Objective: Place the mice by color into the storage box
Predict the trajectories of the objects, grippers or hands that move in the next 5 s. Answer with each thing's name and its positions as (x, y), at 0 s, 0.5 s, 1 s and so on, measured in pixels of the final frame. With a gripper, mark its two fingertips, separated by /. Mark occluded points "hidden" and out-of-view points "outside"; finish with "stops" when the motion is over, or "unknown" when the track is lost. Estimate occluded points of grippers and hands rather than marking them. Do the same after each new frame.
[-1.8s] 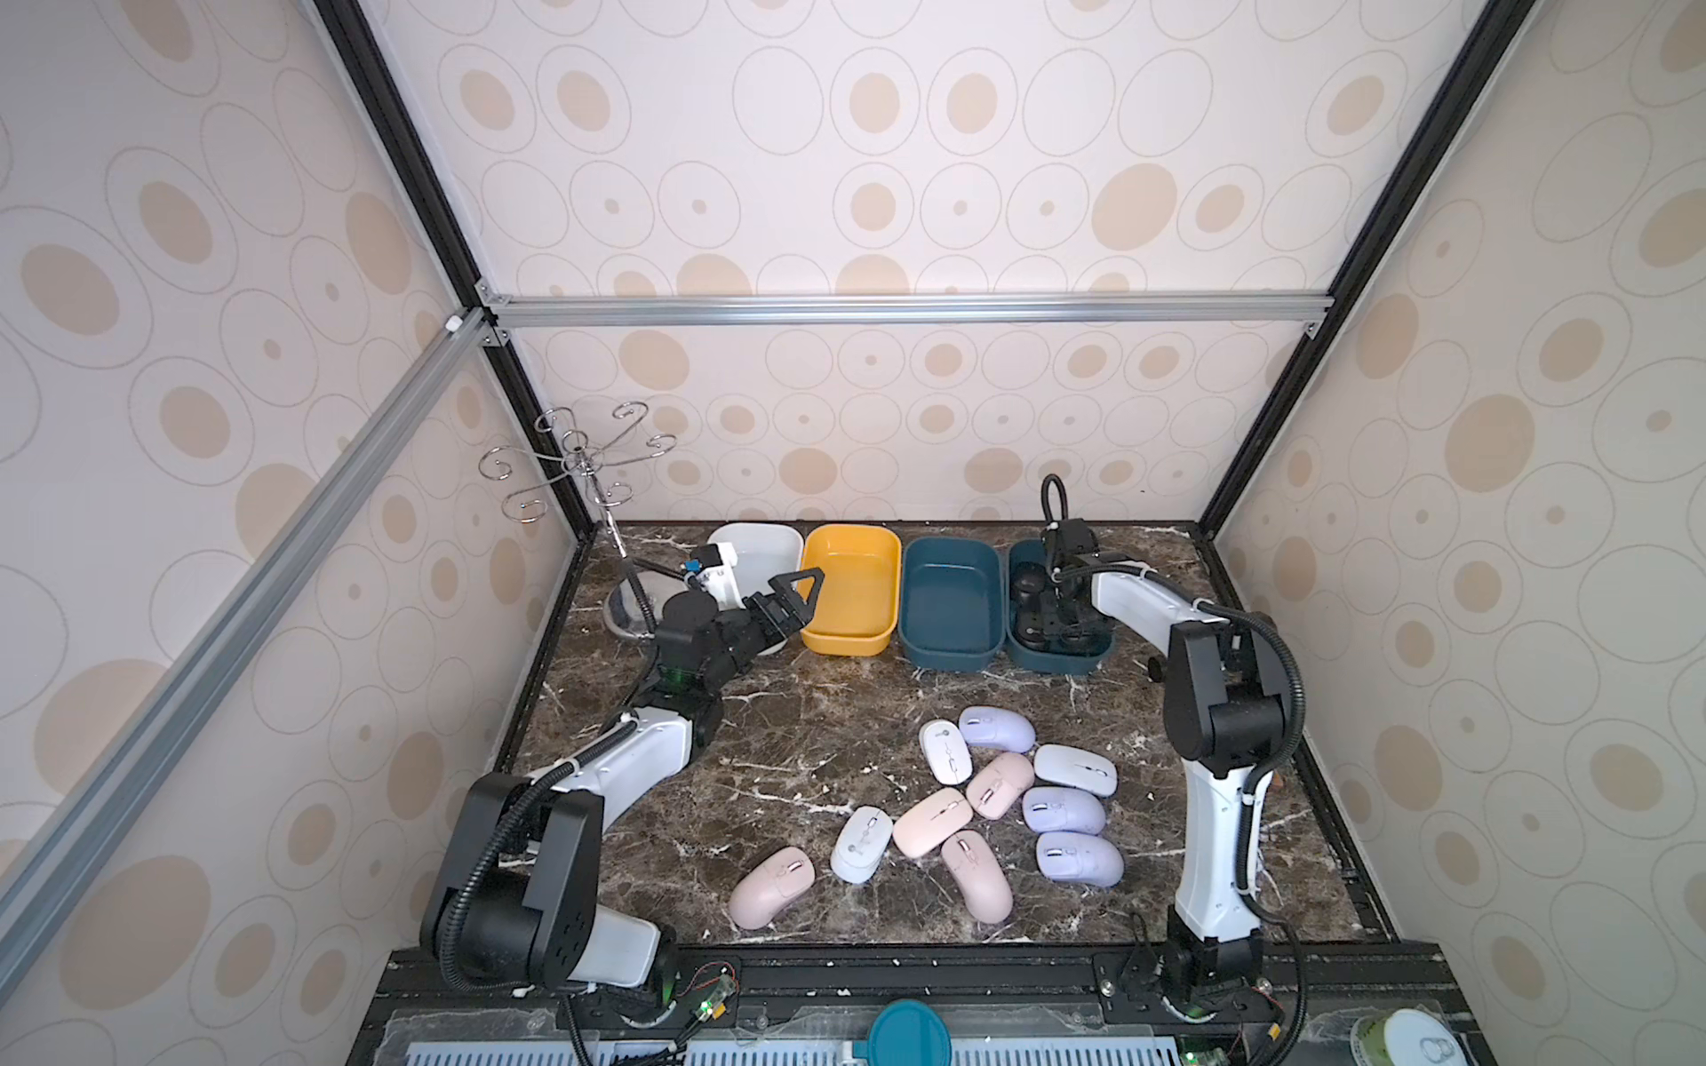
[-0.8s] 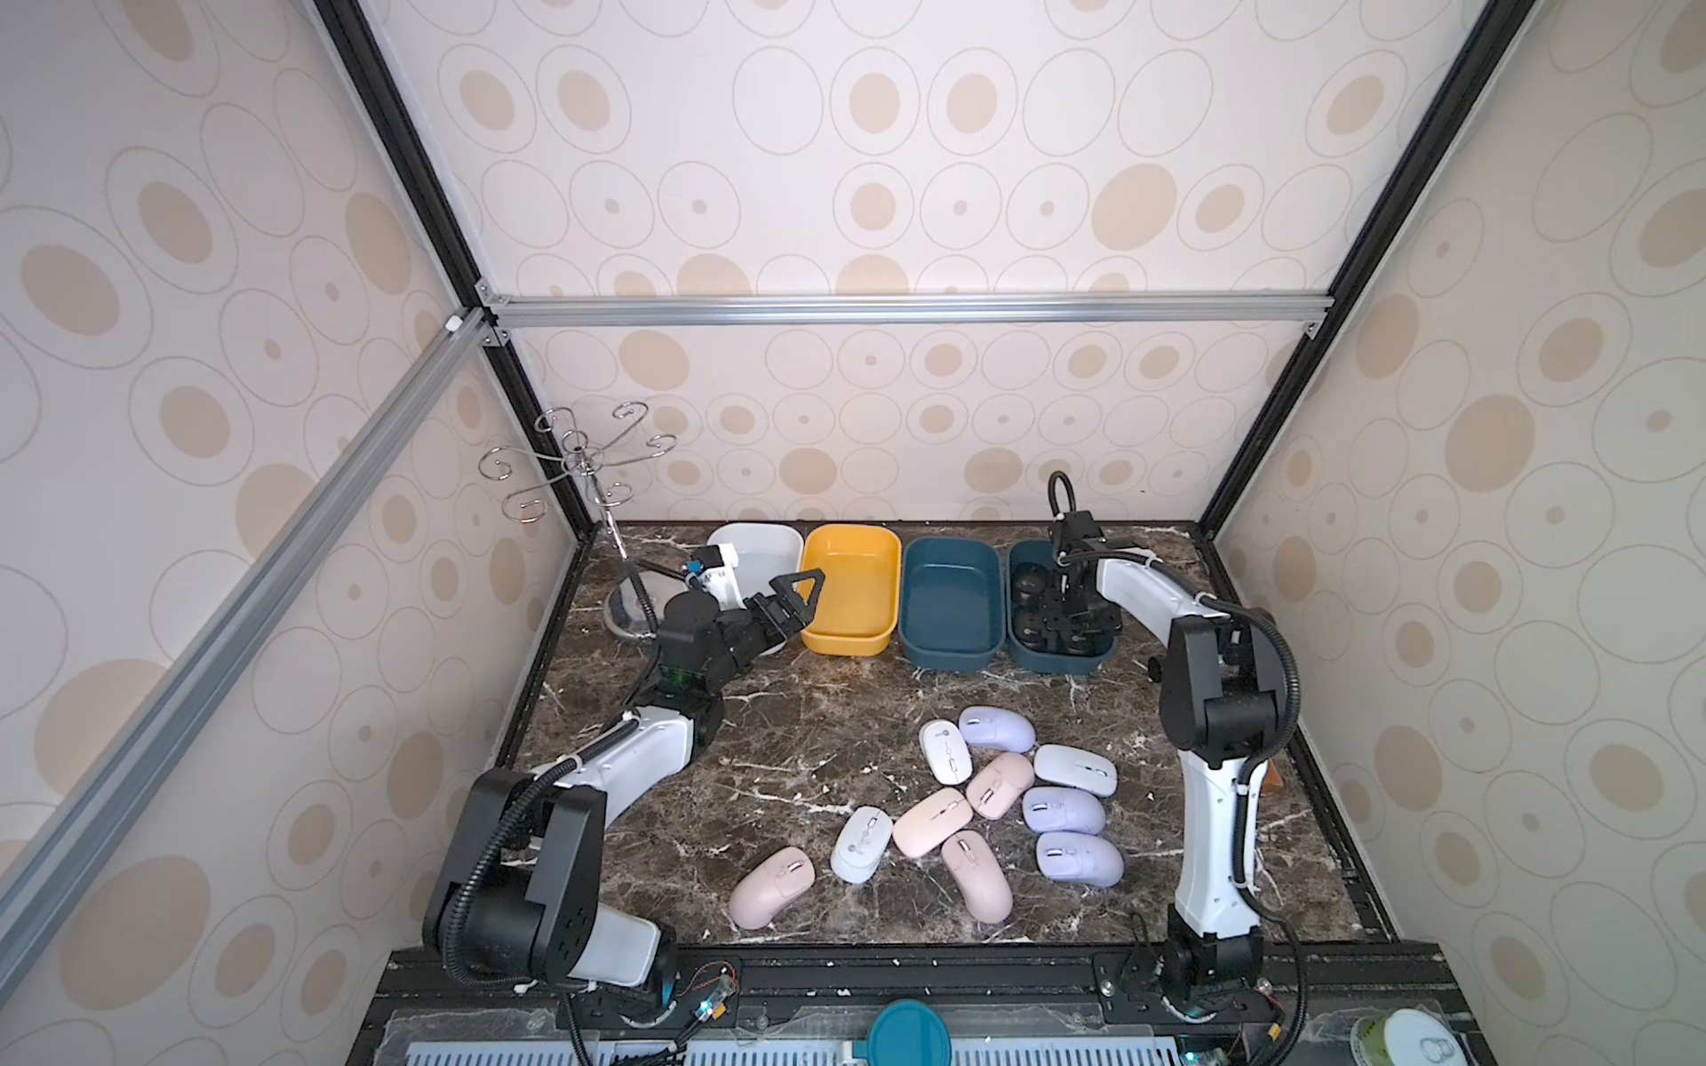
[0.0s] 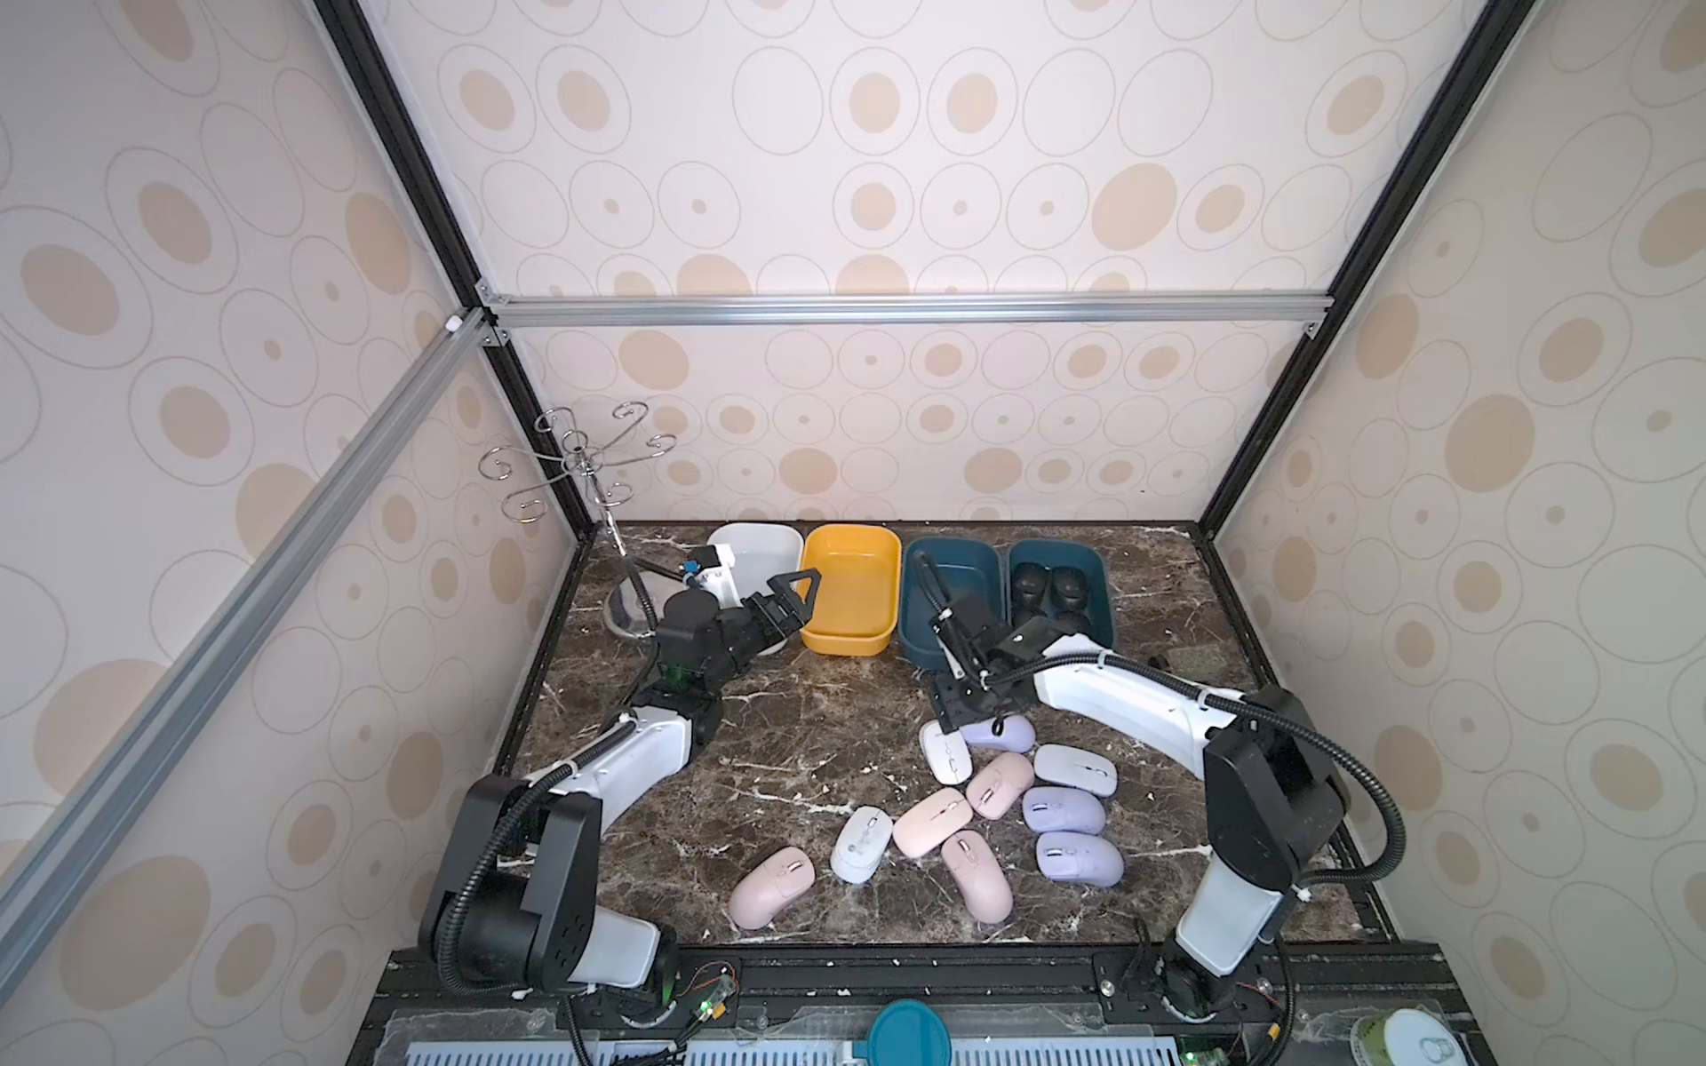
white mouse: (944, 752) (941, 751) (922, 747) (903, 743) (891, 739) (894, 735) (900, 734) (916, 743) (925, 748) (931, 746) (939, 702)
robot's right gripper: (941, 714)/(984, 702) (922, 763)/(962, 750) (877, 761)/(907, 745) (874, 784)/(915, 756) (916, 764)/(955, 738) (890, 711)/(940, 687) (872, 715)/(924, 691) (900, 751)/(949, 728) (903, 756)/(945, 745) (911, 758)/(947, 751) (911, 700)/(948, 694)

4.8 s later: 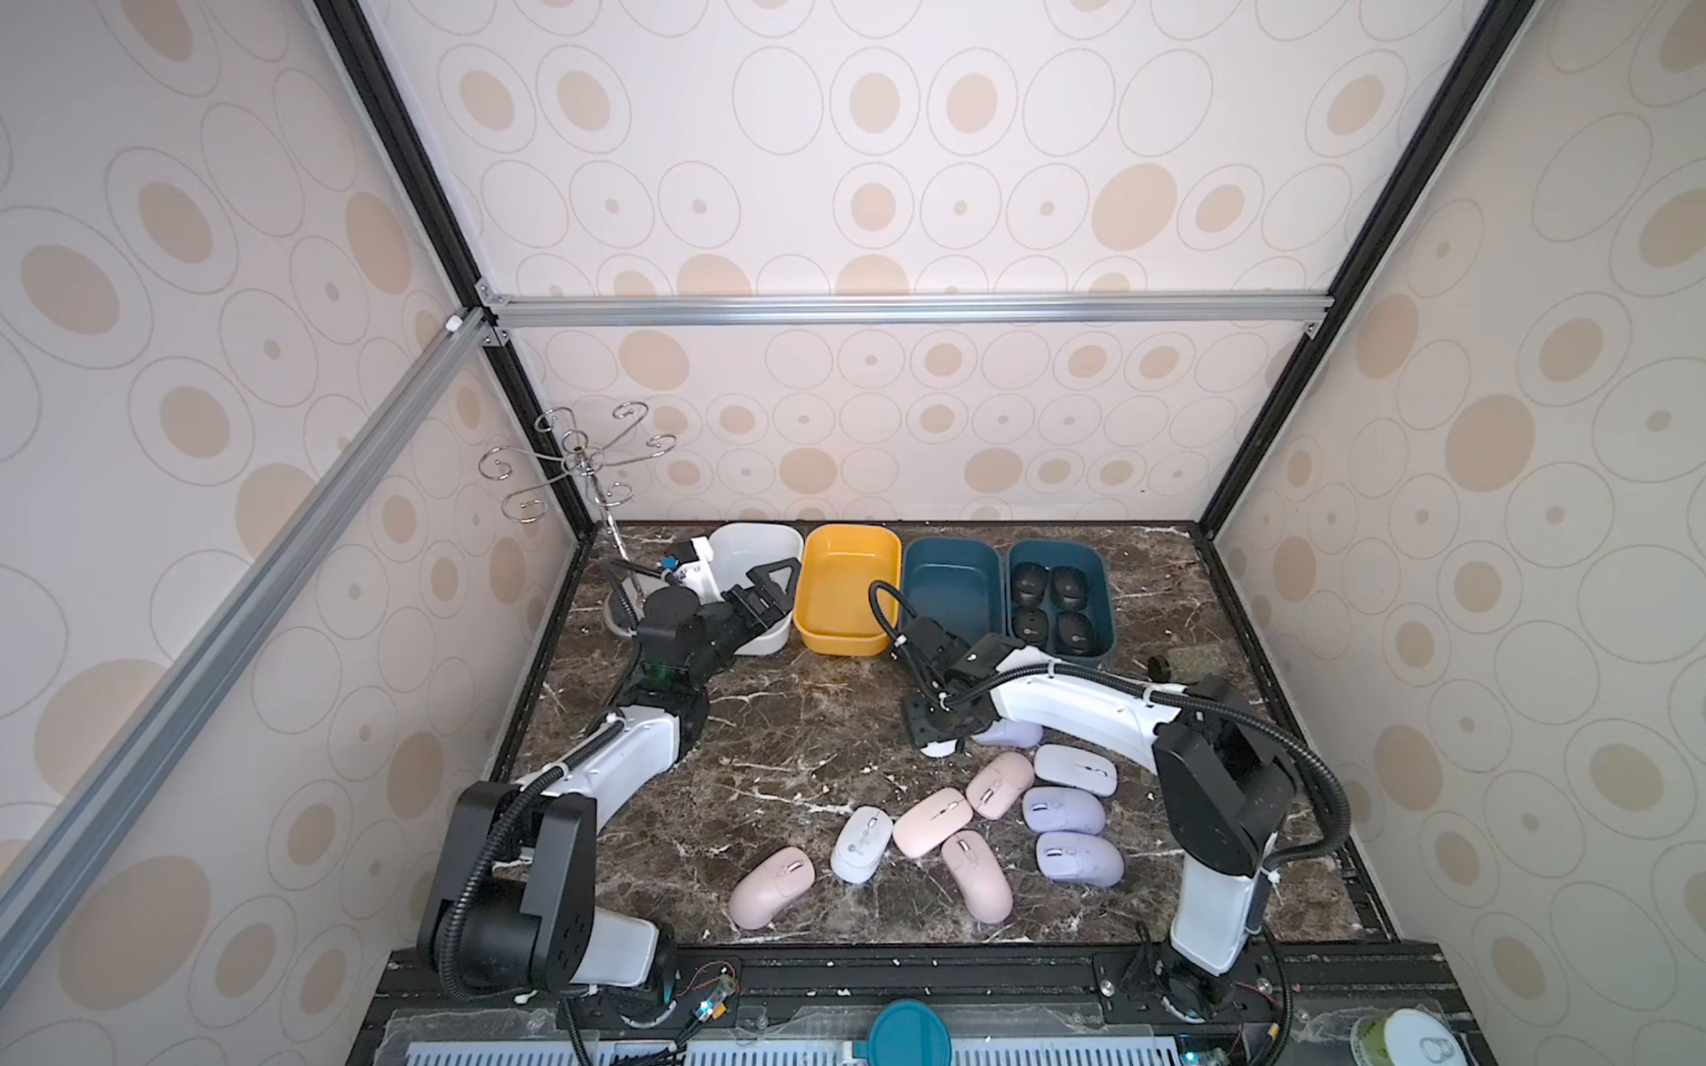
white mouse: (936, 728) (946, 651) (944, 598) (935, 592) stops
robot's left gripper: (762, 589)/(798, 564) (763, 590)/(799, 564) (767, 590)/(804, 565) (772, 592)/(807, 567) (772, 591)/(808, 567) (775, 590)/(809, 566) (786, 596)/(821, 572) (753, 601)/(791, 571) (719, 596)/(757, 562) stops
robot's right gripper: (914, 732)/(950, 725) (927, 610)/(962, 611) (919, 590)/(950, 592) (914, 589)/(943, 594) (909, 586)/(945, 592) (915, 563)/(952, 569) (955, 632)/(1000, 634) (884, 810)/(934, 791) (834, 889)/(892, 872) (837, 852)/(890, 844) (829, 828)/(873, 818)

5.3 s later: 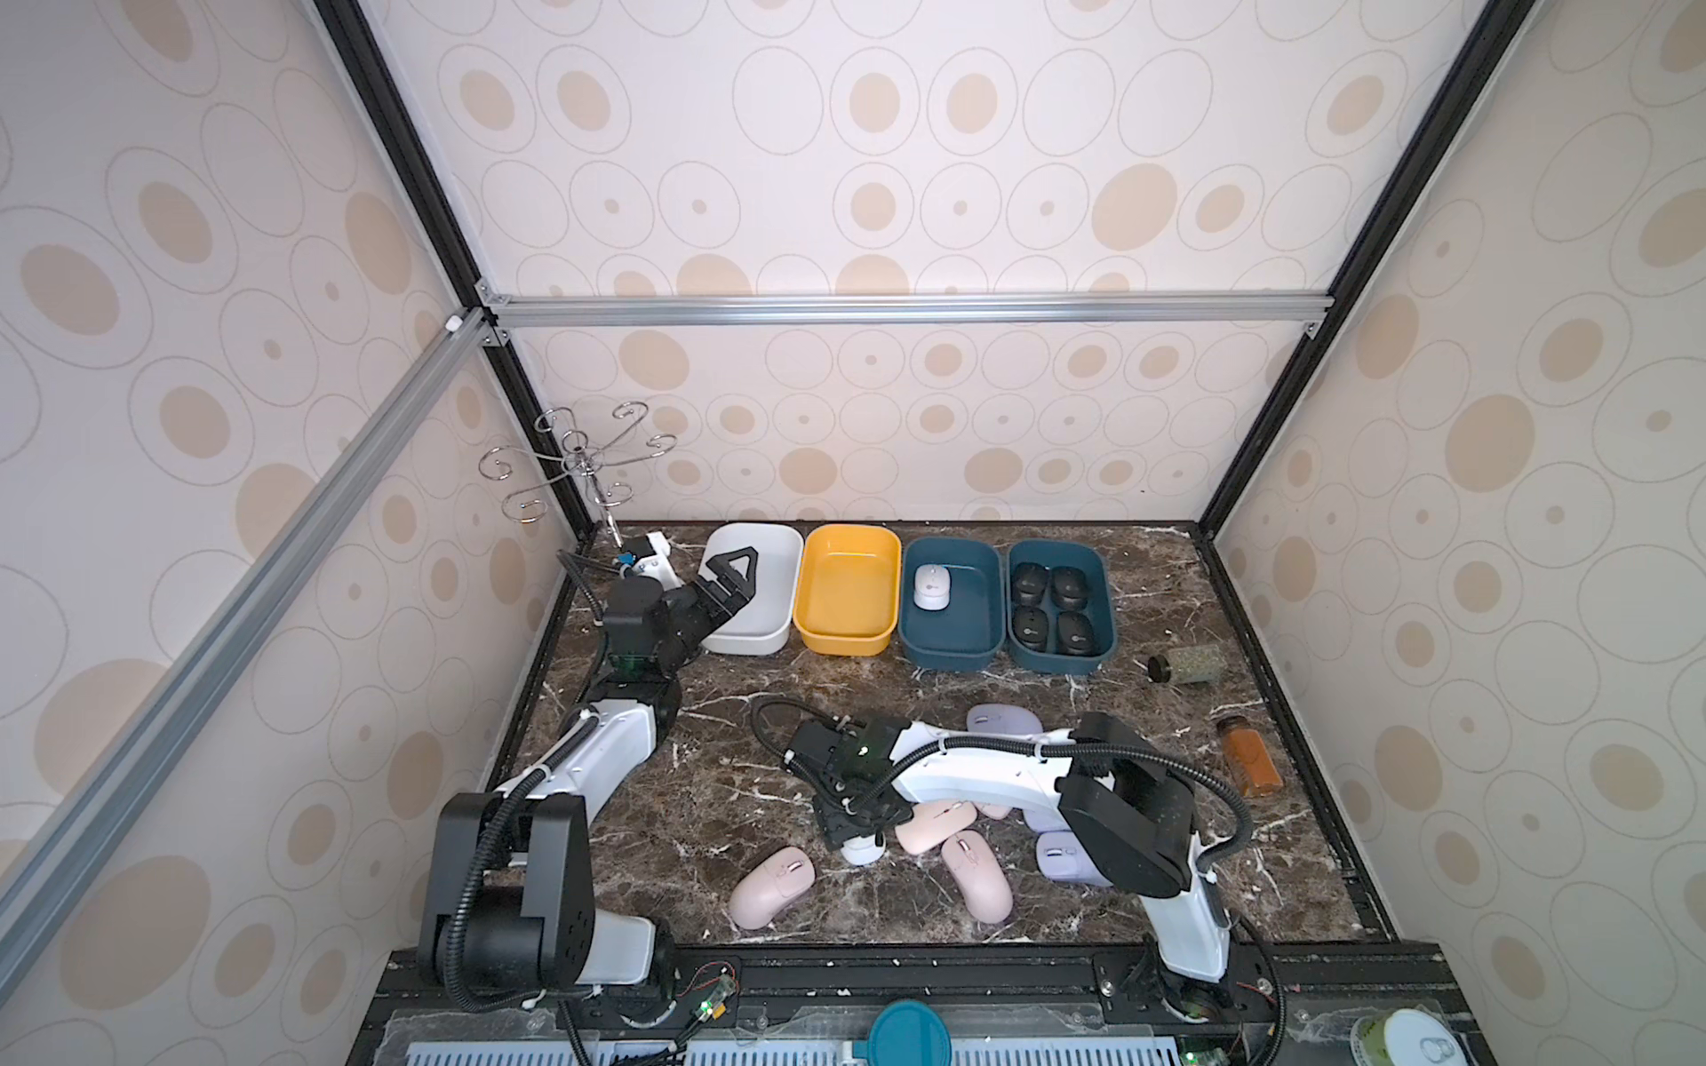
white mouse: (858, 829) (869, 813) (914, 704) (955, 615) (969, 585) stops
robot's left gripper: (716, 584)/(753, 553) (716, 583)/(754, 552) (726, 576)/(761, 548) (799, 599)/(833, 577) (807, 604)/(839, 583) (807, 606)/(840, 584) (807, 607)/(840, 585) (808, 607)/(840, 585) (835, 609)/(869, 591) stops
robot's right gripper: (837, 832)/(882, 817) (856, 821)/(892, 807) (889, 696)/(926, 688) (946, 578)/(980, 578) (953, 575)/(984, 577) (952, 579)/(983, 581) (949, 579)/(985, 581) (952, 560)/(990, 561) (1013, 678)/(1054, 681) (1086, 781)/(1091, 783) (1086, 784)/(1095, 788)

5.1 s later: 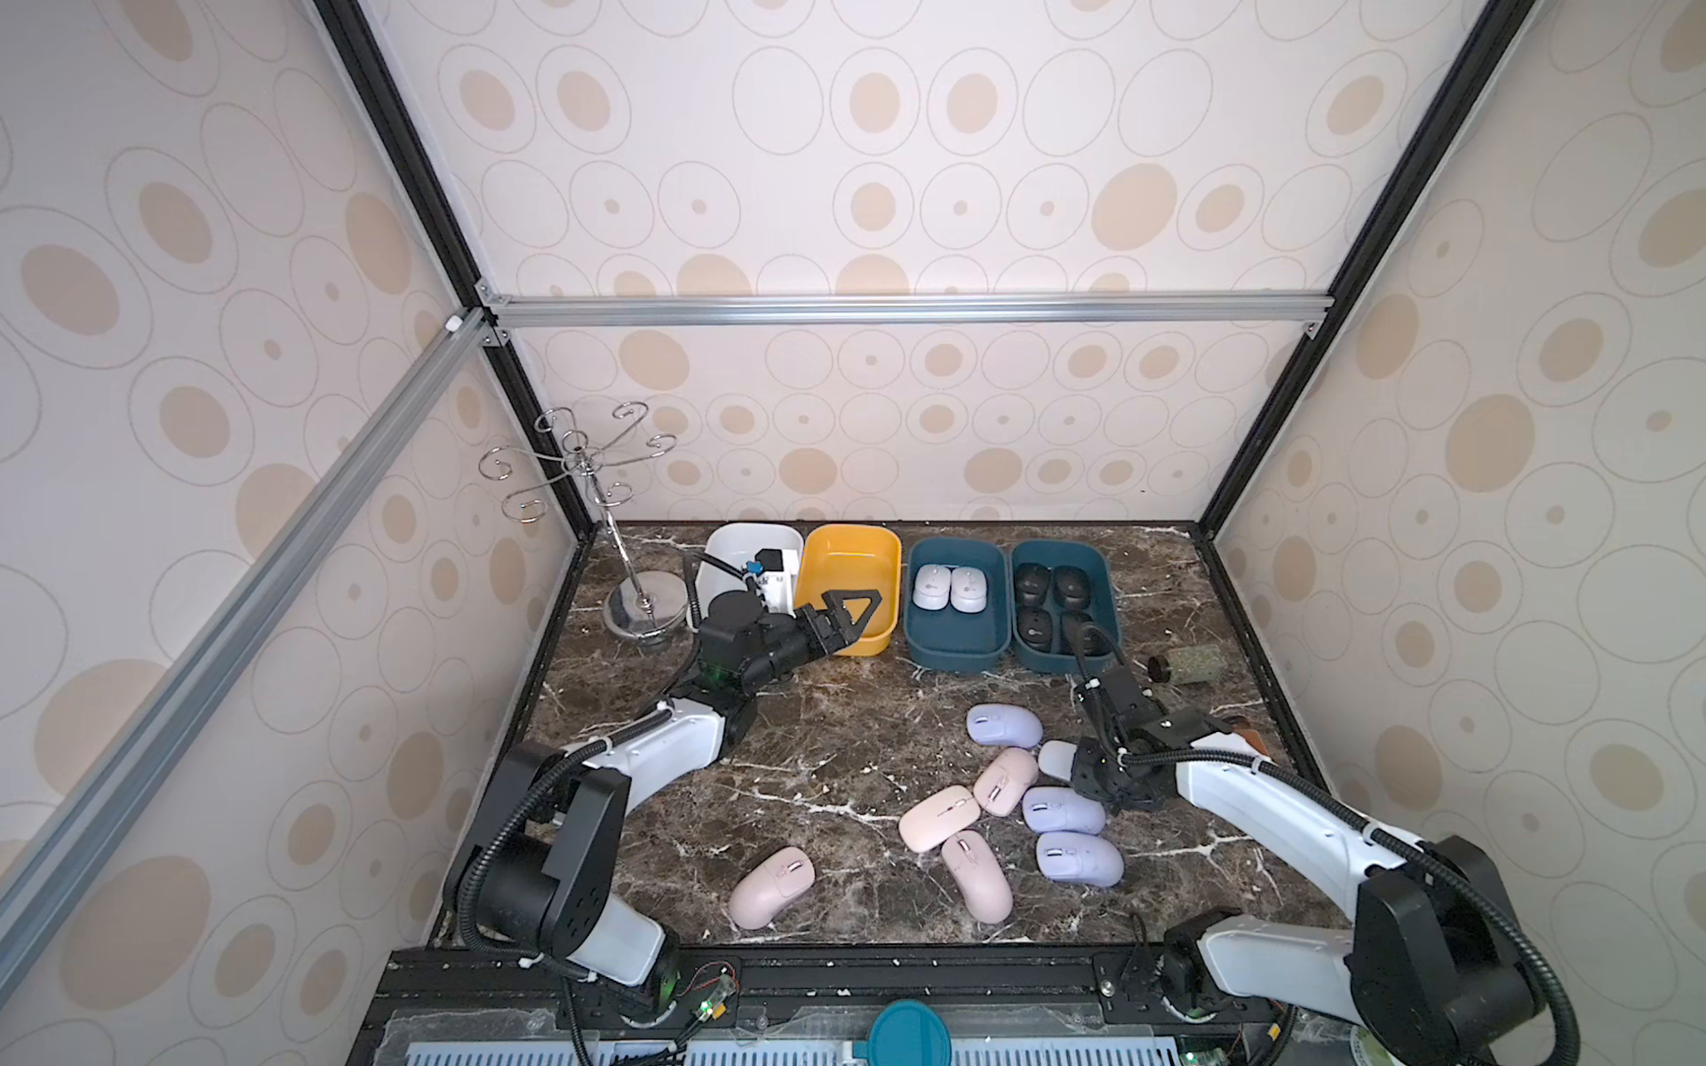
flat white mouse: (1080, 768) (1079, 762) (1065, 730) (1059, 726) (1063, 722) (1034, 678) (972, 624) (945, 624) stops
robot's left gripper: (847, 614)/(881, 598) (860, 624)/(895, 609) (860, 624)/(896, 610) (860, 624)/(896, 610) (860, 624)/(896, 610) (824, 604)/(860, 586) (810, 601)/(847, 582) (811, 600)/(847, 581) (811, 600)/(848, 581) (811, 600)/(847, 581) (789, 598)/(827, 577)
robot's right gripper: (1092, 786)/(1102, 790) (1101, 800)/(1110, 804) (1081, 733)/(1113, 747) (1039, 710)/(1084, 724) (1043, 721)/(1076, 730) (1025, 668)/(1060, 673) (943, 614)/(974, 618) (924, 619)/(953, 624) (921, 626)/(953, 633) (920, 604)/(954, 608) (888, 618)/(903, 617)

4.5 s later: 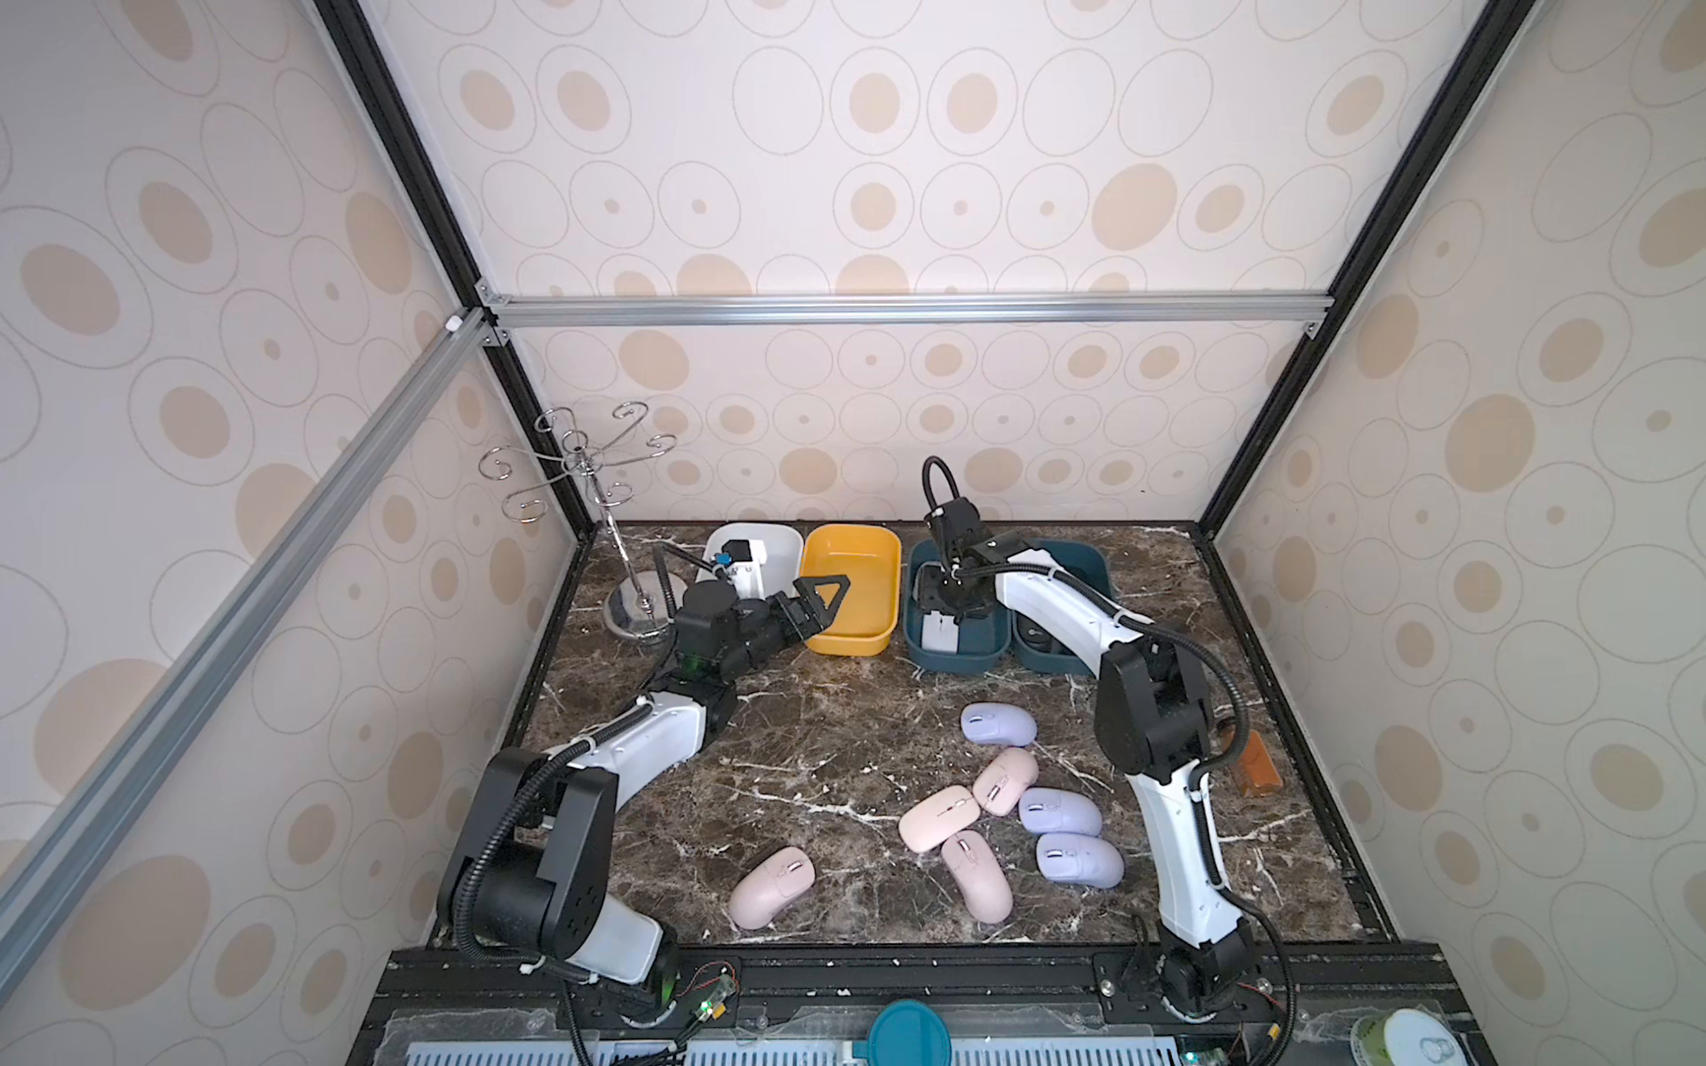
pink mouse: (976, 877) (976, 877) (976, 877) (976, 877) (976, 877) (976, 877) (976, 877) (976, 877) (979, 877) (983, 877) (926, 803)
yellow storage box: (850, 589) (850, 589) (850, 589) (850, 589) (850, 589) (849, 612) (848, 640) (848, 666) stops
white storage box: (749, 589) (749, 589) (749, 589) (749, 589) (749, 589) (745, 612) (742, 643) (739, 672) stops
robot's left gripper: (811, 600)/(847, 581) (789, 598)/(827, 577) (749, 590)/(782, 567) (782, 579)/(823, 572) (792, 593)/(812, 593) (792, 605)/(801, 605) (785, 687)/(796, 685) (780, 672)/(821, 663) (734, 543)/(800, 527) (737, 587)/(792, 565) (713, 583)/(769, 556)
robot's right gripper: (920, 604)/(954, 608) (888, 618)/(903, 617) (866, 628)/(886, 626) (945, 650)/(973, 646) (970, 679)/(999, 675) (979, 687)/(1007, 682) (1002, 724)/(1035, 719) (993, 780)/(1027, 772) (953, 883)/(1003, 857) (968, 886)/(1001, 871) (895, 757)/(932, 746)

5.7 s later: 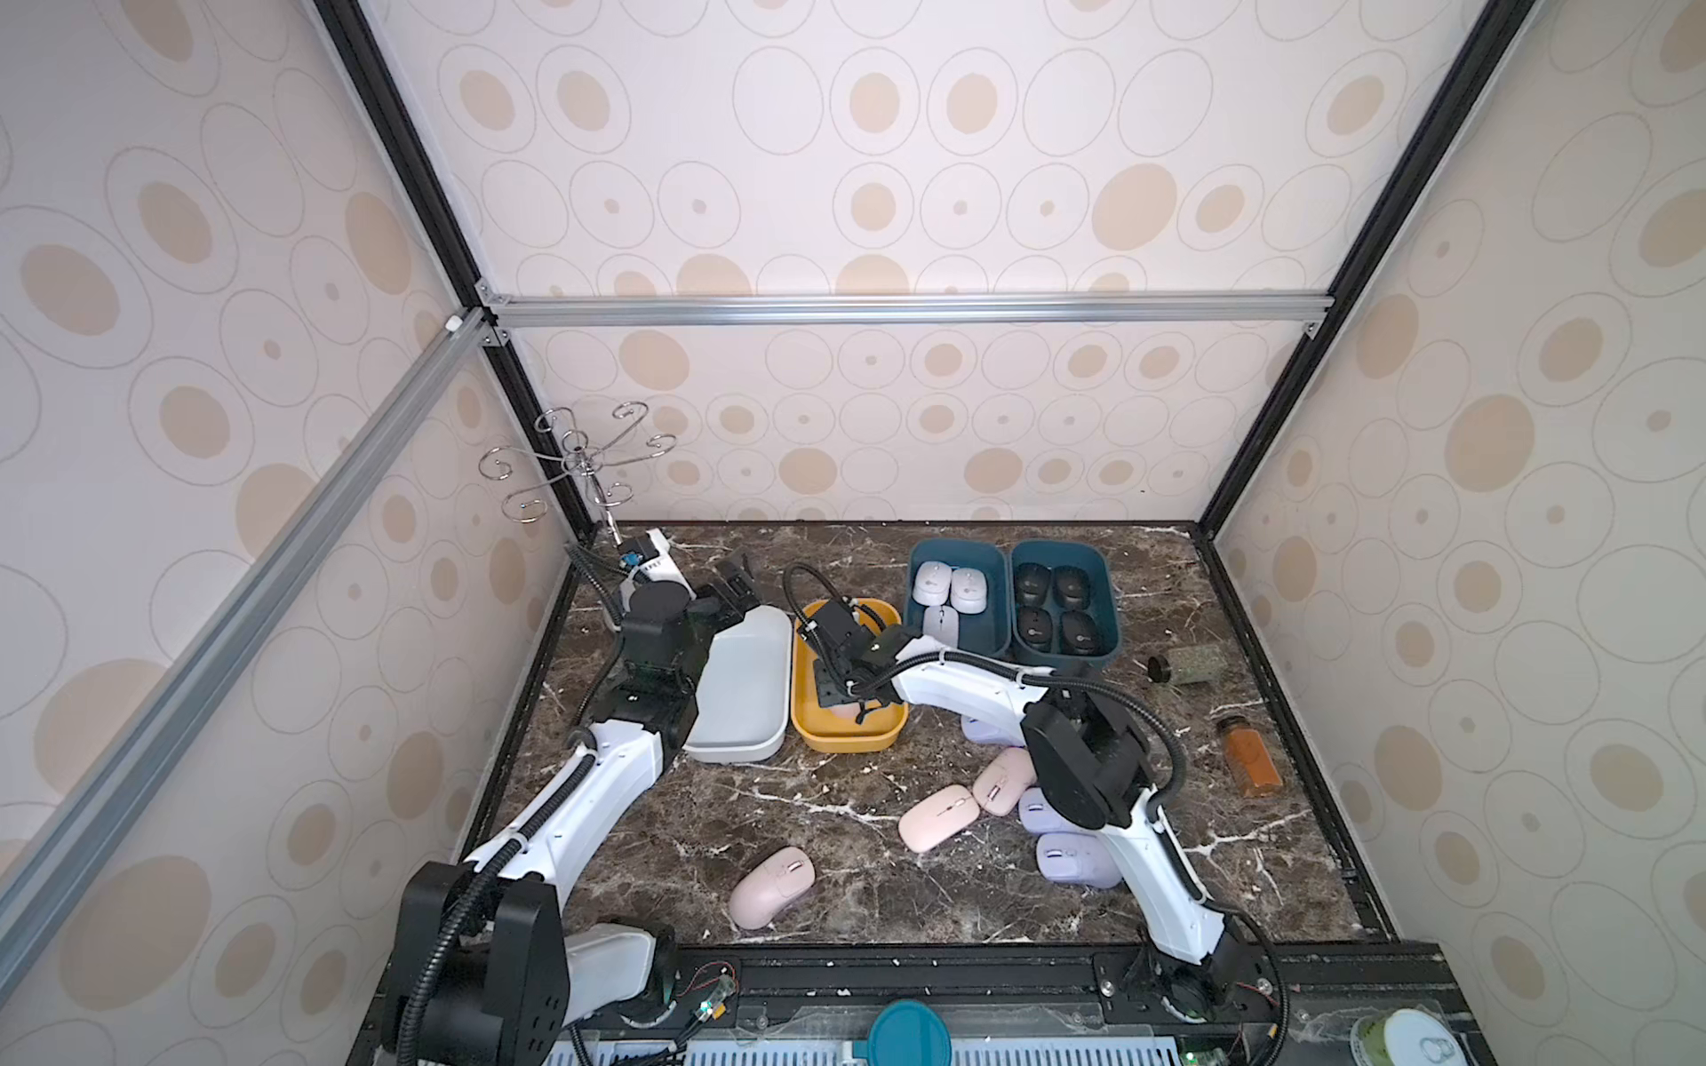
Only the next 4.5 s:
pink mouse: (837, 690) (821, 661) stops
robot's left gripper: (684, 580)/(742, 551) (685, 581)/(743, 552) (691, 582)/(748, 554) (698, 584)/(755, 558) (692, 584)/(749, 557) (698, 581)/(753, 554) (778, 599)/(829, 582) stops
robot's right gripper: (825, 684)/(857, 680) (804, 648)/(835, 647) (804, 650)/(842, 649) (833, 638)/(843, 637) (835, 678)/(841, 676) (847, 677)/(856, 675) (969, 754)/(987, 748) (976, 834)/(990, 829) (967, 826)/(983, 820) (919, 799)/(958, 786)

